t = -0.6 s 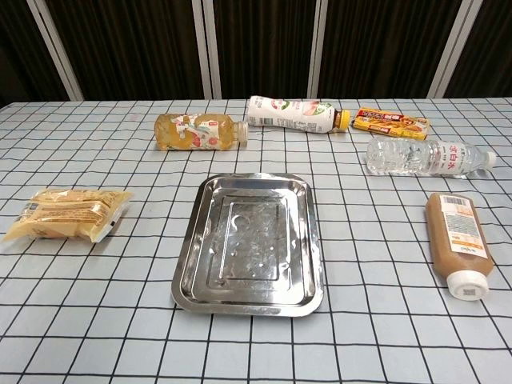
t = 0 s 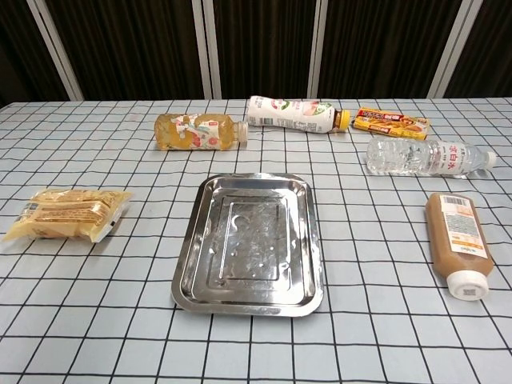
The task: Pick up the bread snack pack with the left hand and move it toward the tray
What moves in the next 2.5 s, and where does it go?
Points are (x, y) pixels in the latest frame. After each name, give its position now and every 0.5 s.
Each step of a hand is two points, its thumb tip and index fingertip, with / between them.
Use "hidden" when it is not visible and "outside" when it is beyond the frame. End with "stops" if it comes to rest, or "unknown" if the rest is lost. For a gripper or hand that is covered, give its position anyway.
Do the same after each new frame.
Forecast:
yellow bread snack pack: (70, 214) (70, 214) (64, 205) (146, 161) (237, 188) (248, 232)
five-fingered robot hand: outside (53, 241)/(92, 170) (62, 214)/(84, 172) (140, 175)/(162, 127) (221, 195)/(256, 135) (220, 226)/(271, 143)

